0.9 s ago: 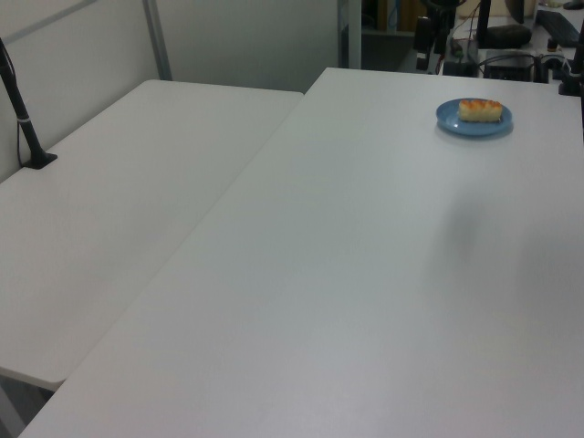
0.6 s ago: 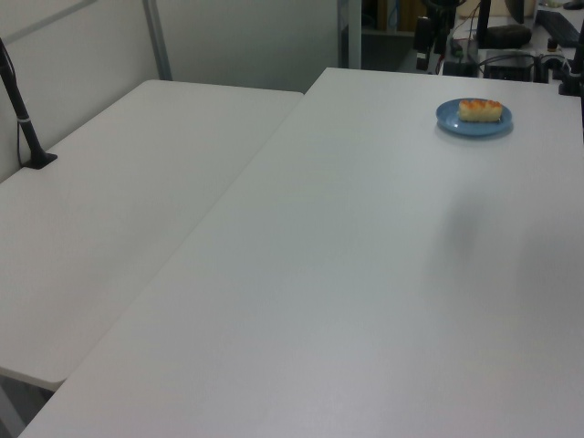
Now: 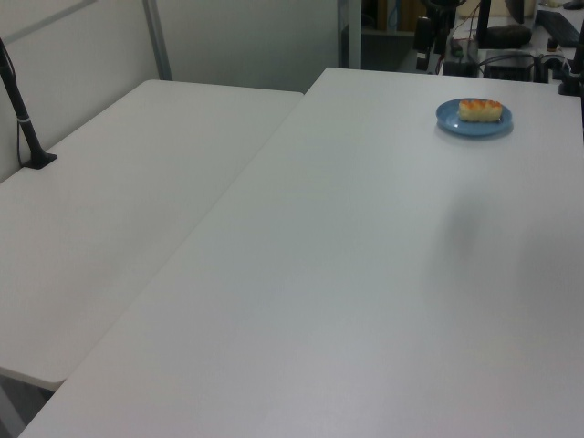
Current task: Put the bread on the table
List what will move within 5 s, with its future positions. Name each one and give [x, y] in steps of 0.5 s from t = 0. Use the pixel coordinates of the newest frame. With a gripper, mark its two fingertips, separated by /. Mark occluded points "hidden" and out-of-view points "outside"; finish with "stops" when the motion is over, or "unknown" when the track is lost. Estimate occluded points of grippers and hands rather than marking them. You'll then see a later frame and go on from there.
gripper: [439, 55]/[423, 70] [439, 55]/[423, 70] [439, 55]/[423, 70] [439, 55]/[423, 70] [440, 54]/[424, 69] [463, 34]/[459, 51] [487, 45]/[485, 65] [488, 79]/[485, 99] [485, 89]/[481, 110] [484, 102]/[481, 115] [481, 100]/[478, 109]

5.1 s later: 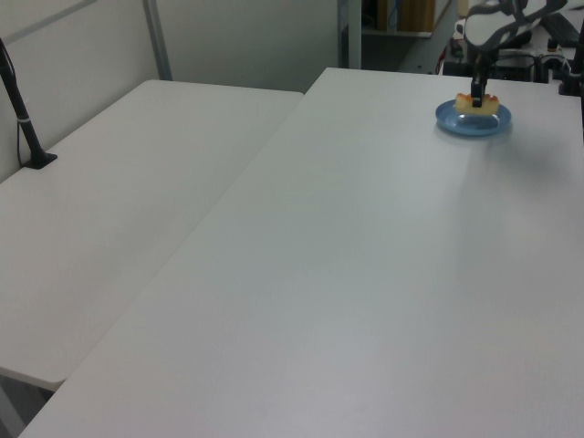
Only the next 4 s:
yellow bread with golden top: [476, 104] [472, 87] [451, 91] [414, 121] [399, 144] [401, 155] stops
gripper: [479, 98]/[477, 106] [479, 80]/[477, 87] [458, 86]/[453, 92] [415, 116]/[411, 122] [403, 142]/[401, 149] [407, 144]/[401, 158] [432, 109]/[413, 124] [458, 49]/[435, 61] [471, 25]/[452, 38]

